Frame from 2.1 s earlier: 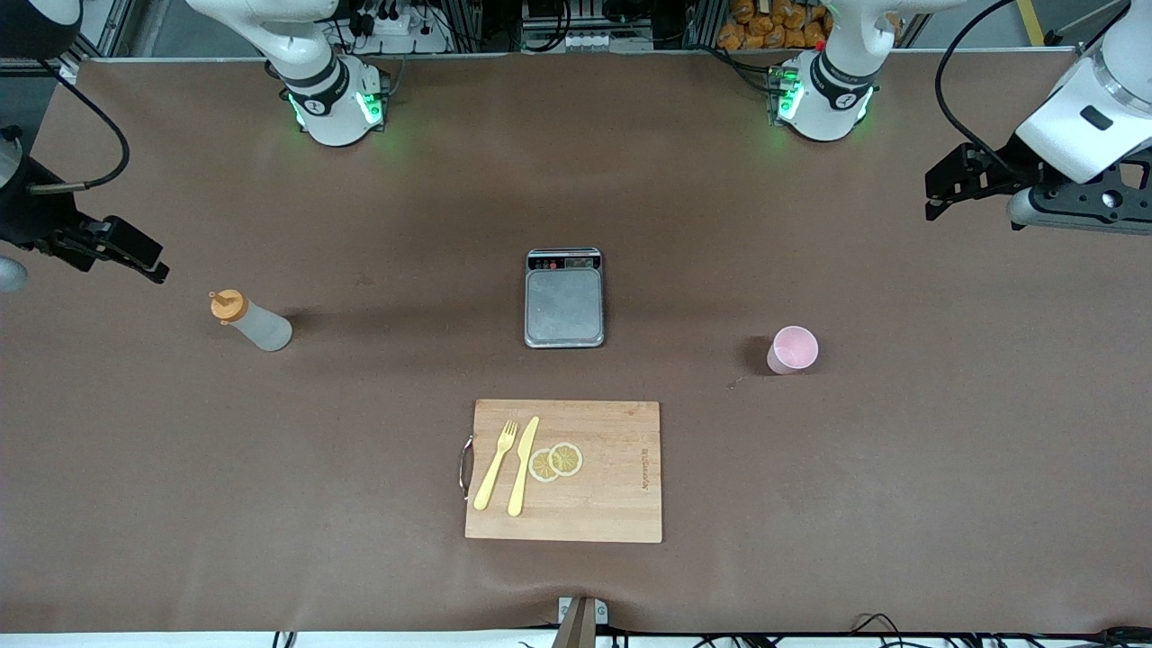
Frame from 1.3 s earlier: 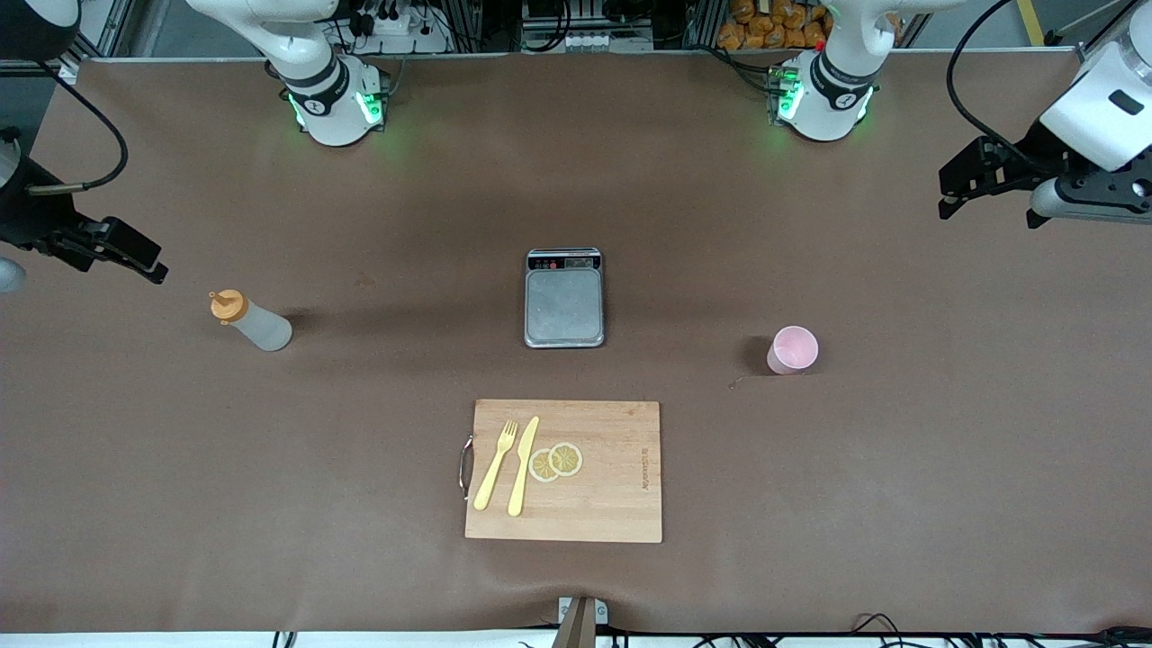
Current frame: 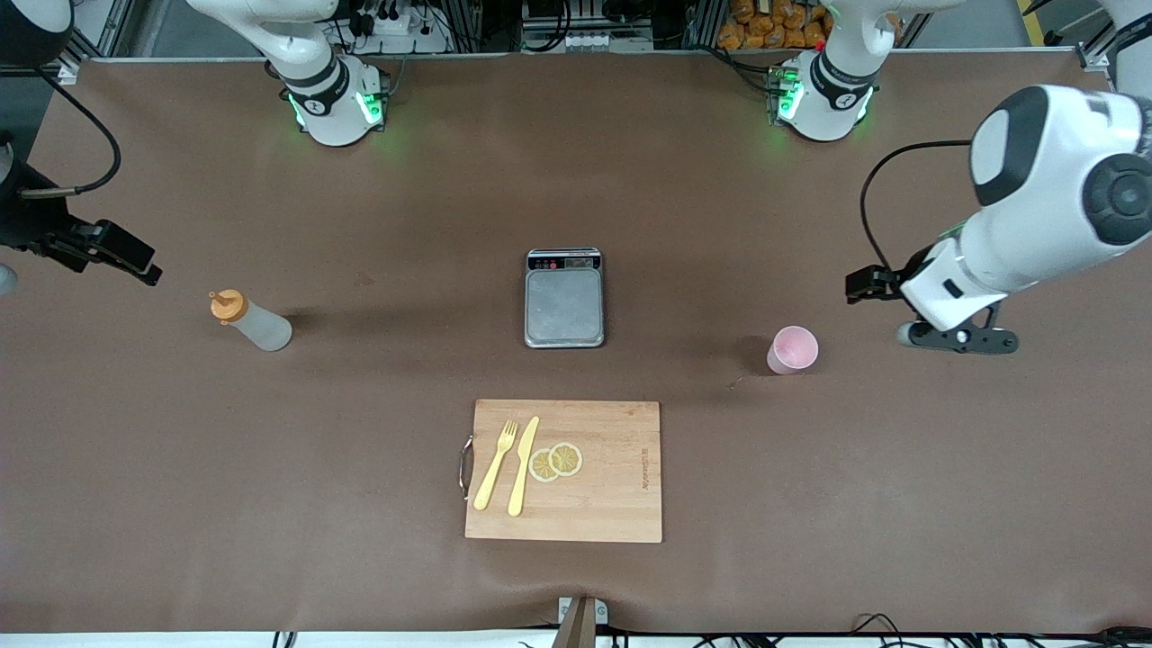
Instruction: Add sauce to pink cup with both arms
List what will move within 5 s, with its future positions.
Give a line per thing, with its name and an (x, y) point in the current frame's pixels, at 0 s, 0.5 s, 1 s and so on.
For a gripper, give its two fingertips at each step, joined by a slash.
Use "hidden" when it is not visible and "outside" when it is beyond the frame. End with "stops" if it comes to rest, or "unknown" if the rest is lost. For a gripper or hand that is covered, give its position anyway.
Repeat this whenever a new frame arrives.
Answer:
pink cup: (792, 349) (792, 349) (792, 349) (792, 349) (792, 349) (793, 351) (799, 355) (782, 352) (698, 329) (607, 302) hidden
robot's left gripper: (852, 299)/(912, 305) (815, 322)/(869, 328) (796, 338)/(846, 343) (787, 345)/(835, 349) (785, 347)/(831, 351) (797, 351)/(813, 353) (814, 364)/(816, 364) (814, 357)/(816, 357) (717, 330)/(719, 330) (590, 298)/(592, 298) (572, 310)/(574, 310)
robot's right gripper: (87, 267)/(155, 279) (77, 268)/(143, 282) (44, 272)/(115, 285) (39, 266)/(73, 289) (71, 268)/(84, 297) (116, 277)/(120, 313) (165, 286)/(161, 328) (195, 292)/(189, 336) (223, 301)/(218, 346) (240, 305)/(237, 349) (253, 306)/(252, 350)

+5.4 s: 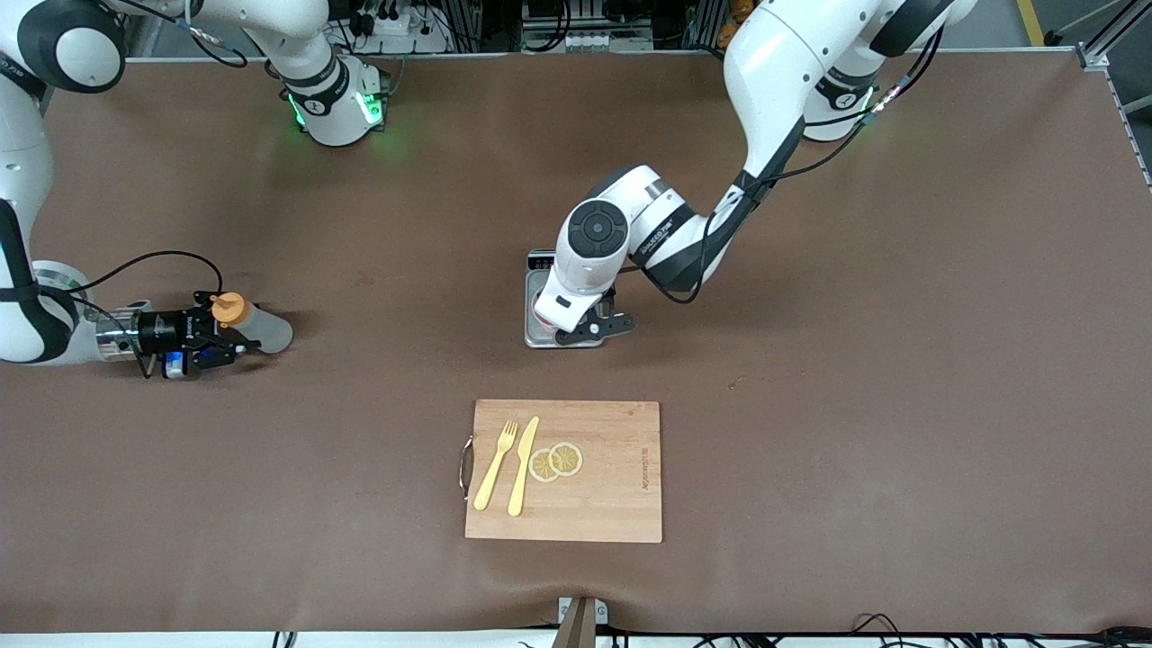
squeeze bottle with orange cap: (256, 324) (263, 329) (271, 335) (292, 342) (314, 344) (357, 338) (412, 328) (453, 318) (462, 312) (467, 306) (469, 299)
robot's left gripper: (570, 306)/(571, 306) (552, 305)/(584, 299) (556, 311)/(607, 300) (664, 323)/(724, 311) (827, 330)/(894, 323) (922, 278)/(997, 279) (925, 238)/(999, 242) (928, 230)/(1004, 234) (933, 225)/(1009, 231) (937, 224)/(1013, 231) (944, 225)/(1021, 231)
robot's right gripper: (259, 308)/(259, 343) (266, 312)/(267, 336) (273, 319)/(276, 345) (292, 325)/(298, 352) (316, 329)/(323, 357) (352, 324)/(356, 352) (407, 313)/(409, 339) (444, 301)/(444, 327) (454, 293)/(453, 318) (445, 290)/(442, 314) (448, 284)/(445, 306)

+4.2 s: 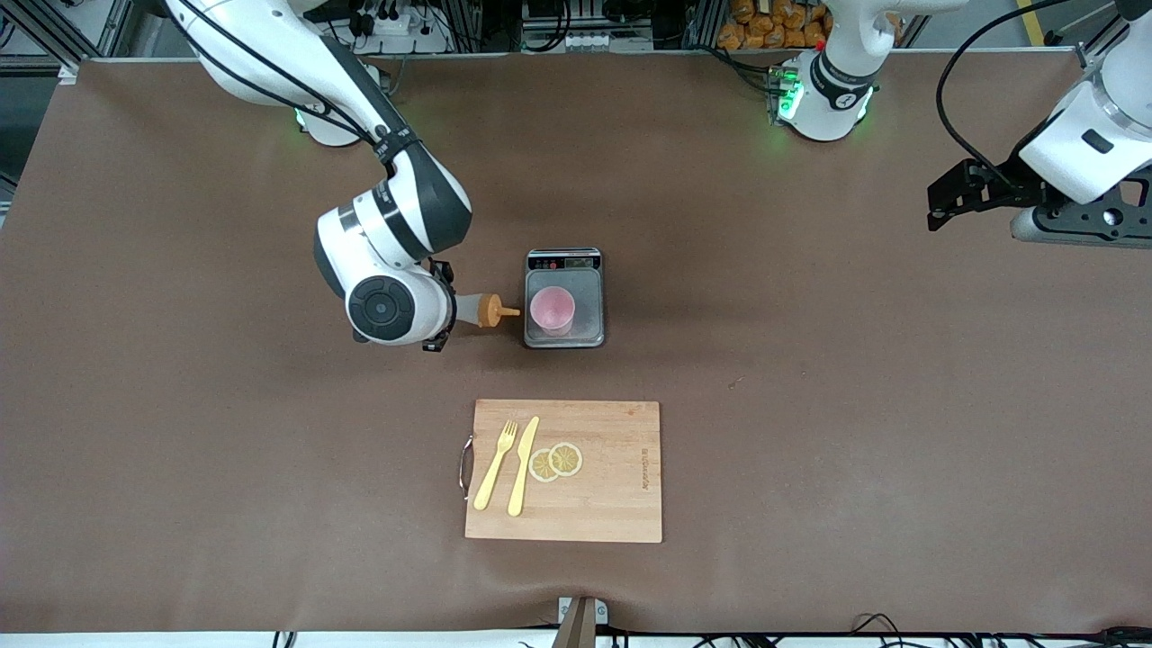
squeeze bottle with orange cap: (466, 310) (469, 302) (464, 303) (453, 311) (411, 314) (344, 313) (273, 306) (244, 311) (234, 311) (237, 310) (248, 311)
robot's left gripper: (933, 225)/(1009, 231) (945, 226)/(1021, 231) (944, 225)/(1021, 231) (946, 224)/(1023, 230) (948, 224)/(1025, 230) (946, 224)/(1023, 229) (946, 224)/(1023, 229) (957, 226)/(1033, 229) stops
robot's right gripper: (449, 292)/(447, 318) (443, 284)/(440, 308) (447, 285)/(445, 306) (435, 294)/(433, 315) (407, 303)/(407, 326) (342, 297)/(349, 323) (270, 292)/(281, 318) (244, 296)/(254, 321) (231, 297)/(239, 320) (240, 296)/(245, 318) (244, 294)/(250, 321)

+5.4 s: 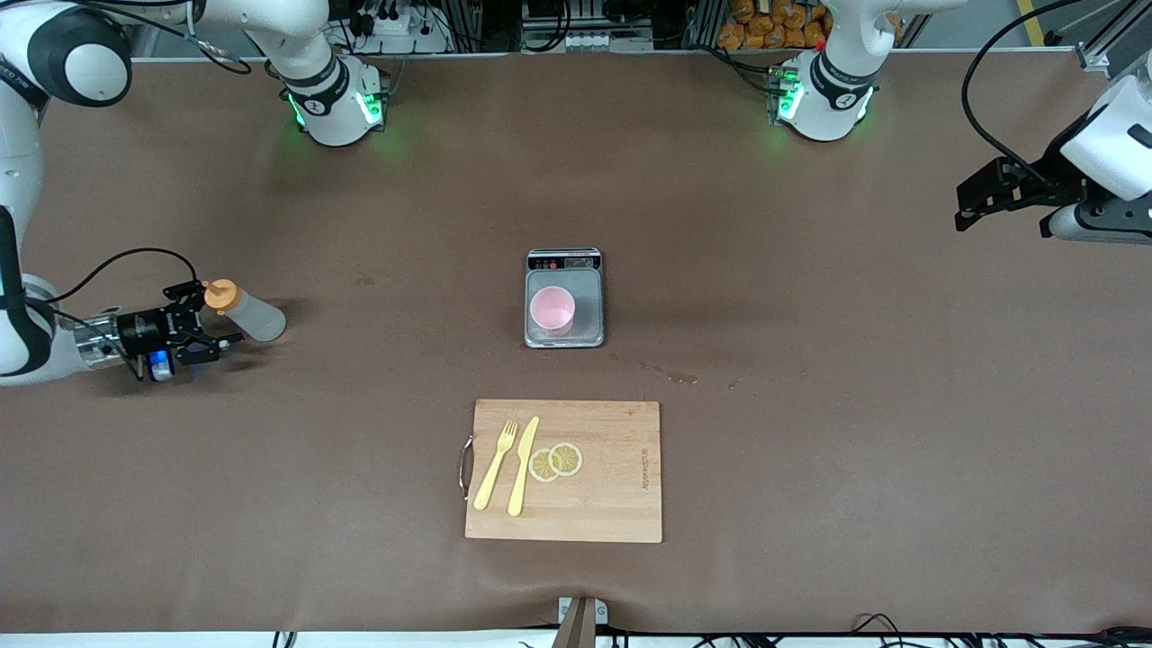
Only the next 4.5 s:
robot's right gripper: (231, 292)/(241, 334) (178, 299)/(190, 342) (152, 301)/(176, 343) (162, 292)/(196, 329) (192, 271)/(241, 305) (183, 253)/(240, 283) (144, 240)/(197, 263) (143, 229)/(197, 249) (121, 235)/(178, 254) (119, 240)/(180, 259)

